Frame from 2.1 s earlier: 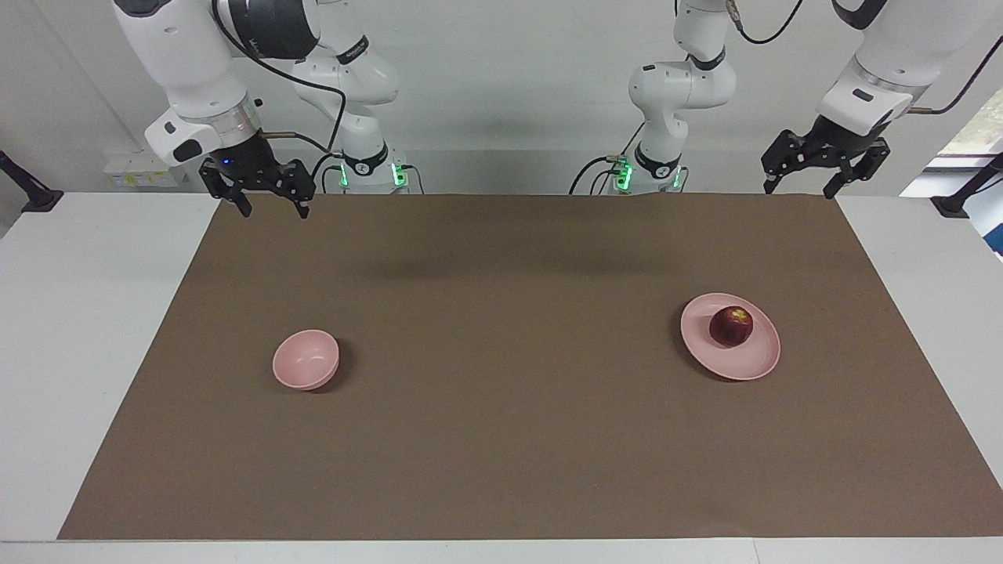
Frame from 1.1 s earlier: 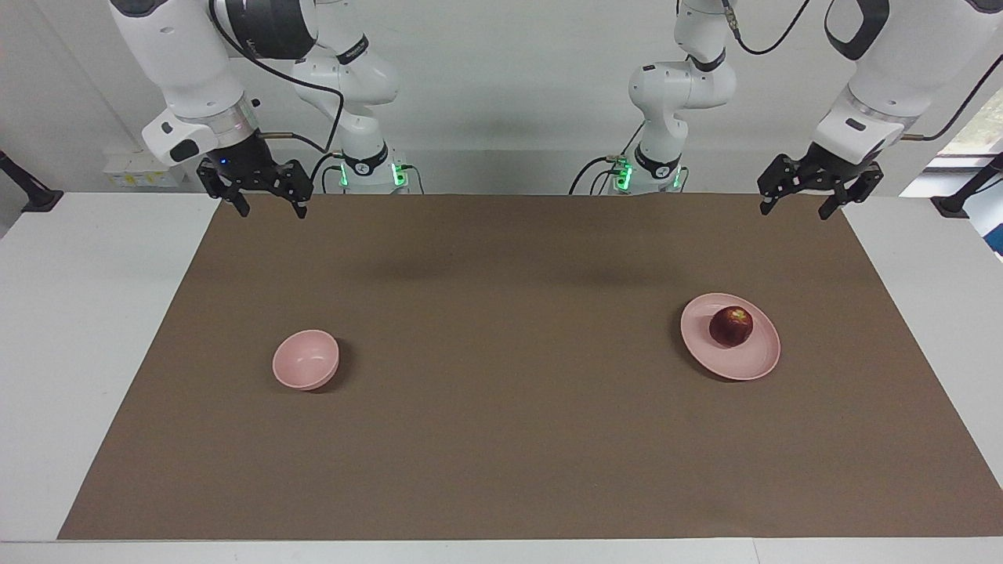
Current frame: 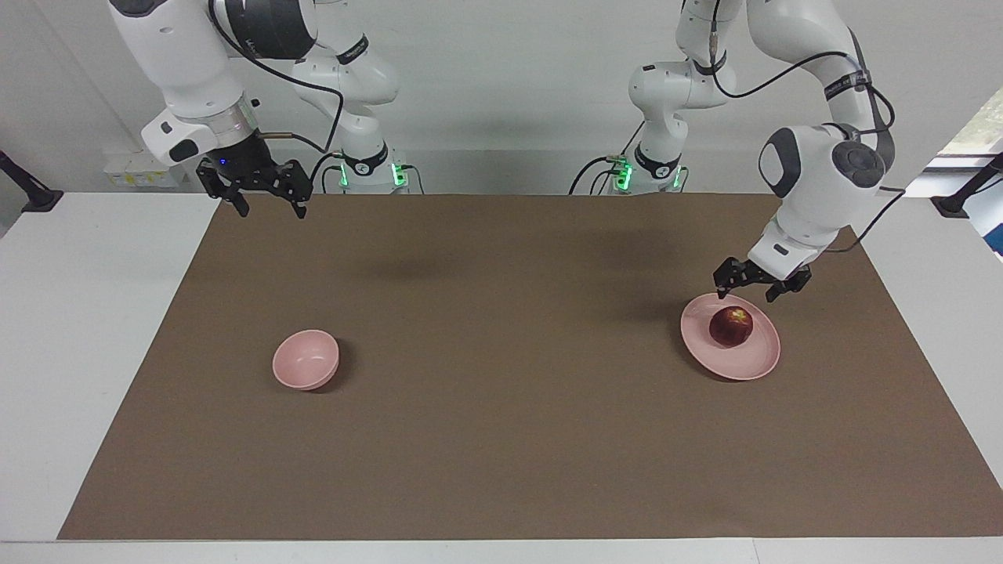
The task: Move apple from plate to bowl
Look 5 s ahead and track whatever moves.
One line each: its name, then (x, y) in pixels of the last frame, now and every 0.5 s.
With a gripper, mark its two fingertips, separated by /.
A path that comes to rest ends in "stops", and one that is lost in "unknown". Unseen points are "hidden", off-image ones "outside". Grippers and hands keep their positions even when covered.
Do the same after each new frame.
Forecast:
red apple: (730, 326) (730, 326) (731, 327) (740, 330) (755, 326) (724, 316) (679, 299) (623, 278) (574, 255) (556, 253) (536, 247)
robot's left gripper: (723, 297)/(768, 299) (707, 319)/(749, 322) (707, 321)/(746, 323) (718, 328)/(753, 330) (733, 320)/(769, 322) (701, 308)/(735, 312) (660, 289)/(686, 296) (608, 268)/(624, 272) (553, 241)/(571, 237) (546, 254)/(557, 242) (523, 245)/(534, 234)
robot's right gripper: (248, 212)/(301, 214) (248, 212)/(301, 214) (248, 212)/(301, 214) (248, 212)/(301, 214) (261, 219)/(309, 208) (336, 249)/(364, 222) (432, 258)/(452, 226) (502, 268)/(516, 236) (506, 281)/(518, 241) (484, 261)/(486, 213) (497, 254)/(497, 205)

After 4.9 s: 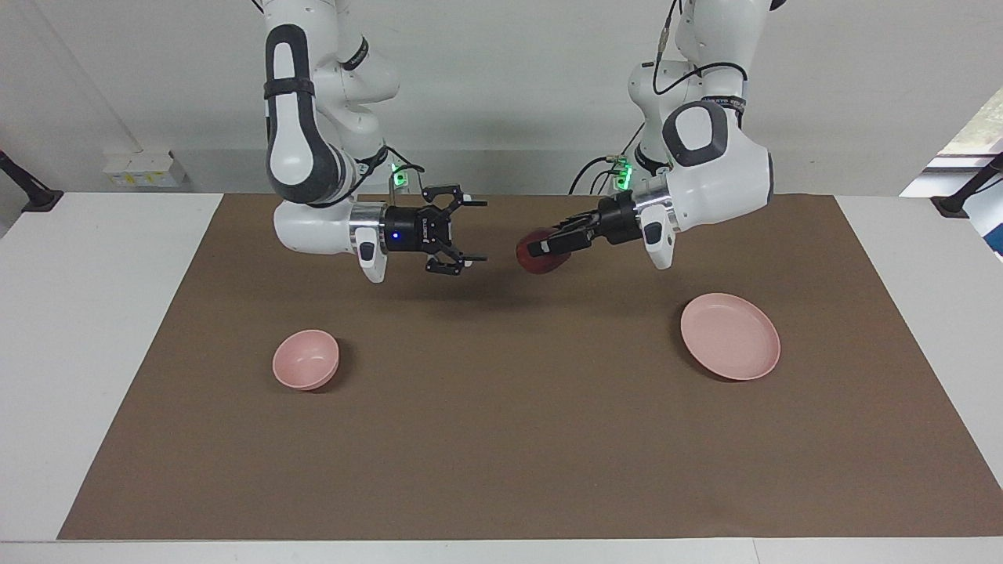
red apple: (542, 251) (519, 237) (516, 231) (506, 226) (503, 226) (503, 226) (503, 226) (503, 227) (491, 233) (433, 229) (382, 244)
robot's left gripper: (529, 249)/(540, 237) (506, 234)/(518, 223) (504, 229)/(516, 218) (494, 224)/(507, 211) (492, 224)/(505, 210) (492, 224)/(506, 211) (493, 225)/(506, 211) (493, 225)/(507, 212) (495, 223)/(510, 203) (524, 240)/(543, 222) (564, 261)/(588, 244)
robot's right gripper: (489, 254)/(489, 205) (498, 263)/(497, 216) (501, 253)/(496, 205) (508, 255)/(505, 207) (512, 253)/(508, 206) (510, 249)/(507, 203) (510, 247)/(507, 203) (511, 244)/(509, 204) (495, 250)/(494, 210) (430, 248)/(438, 209) (374, 261)/(391, 228)

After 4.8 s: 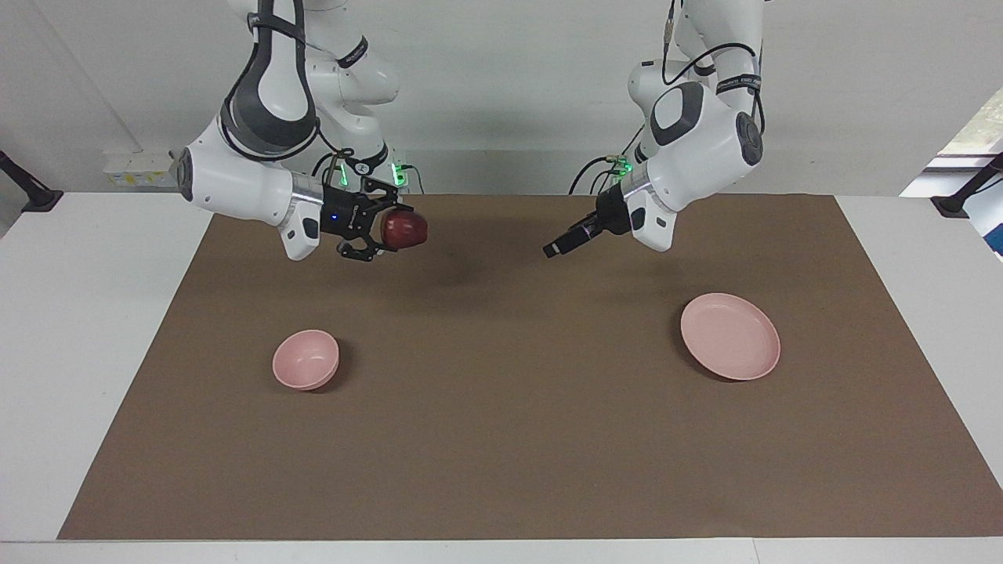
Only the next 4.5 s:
red apple: (403, 229) (354, 263) (327, 288) (302, 314) (295, 340) (303, 358) stops
robot's left gripper: (548, 253)/(570, 236) (585, 271)/(611, 253) (642, 287)/(674, 272) (696, 285)/(738, 277) (743, 256)/(793, 254) (751, 252)/(802, 250) (747, 250)/(799, 249) (757, 215)/(811, 217) (752, 208)/(806, 211) (748, 206)/(803, 209)
robot's right gripper: (397, 247)/(411, 210) (341, 276)/(365, 246) (309, 294)/(343, 271) (271, 317)/(313, 303) (272, 347)/(313, 333) (276, 360)/(317, 345) (265, 358)/(313, 341) (266, 309)/(319, 295) (241, 231)/(300, 229) (237, 221)/(292, 224)

